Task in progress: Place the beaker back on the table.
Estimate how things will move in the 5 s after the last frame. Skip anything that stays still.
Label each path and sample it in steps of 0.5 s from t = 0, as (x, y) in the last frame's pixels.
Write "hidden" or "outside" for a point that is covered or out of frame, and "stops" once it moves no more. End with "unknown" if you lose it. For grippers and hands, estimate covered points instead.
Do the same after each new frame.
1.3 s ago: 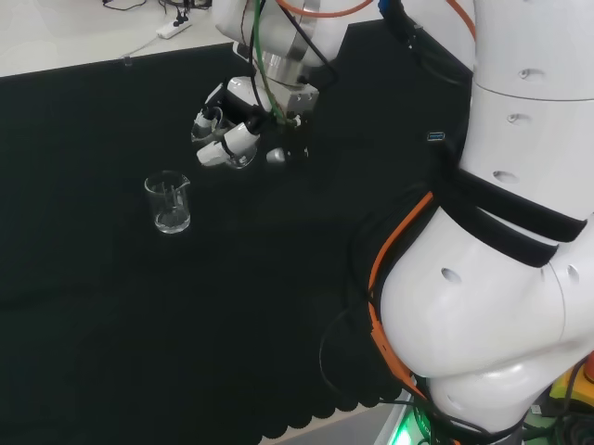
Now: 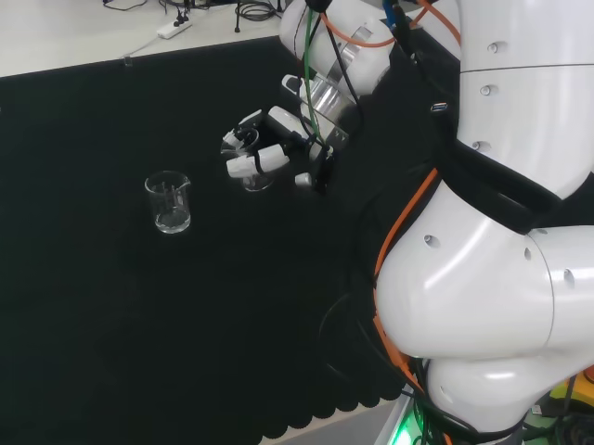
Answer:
clear glass beaker: (249, 161) (243, 165) (238, 169) (233, 174) (230, 180) (231, 180) (235, 182) (230, 184) (233, 182) stops
robot's hand: (234, 162) (231, 168) (224, 170) (217, 176) (216, 184) (215, 183) (220, 185) (214, 187) (213, 179) (222, 168) (219, 161)

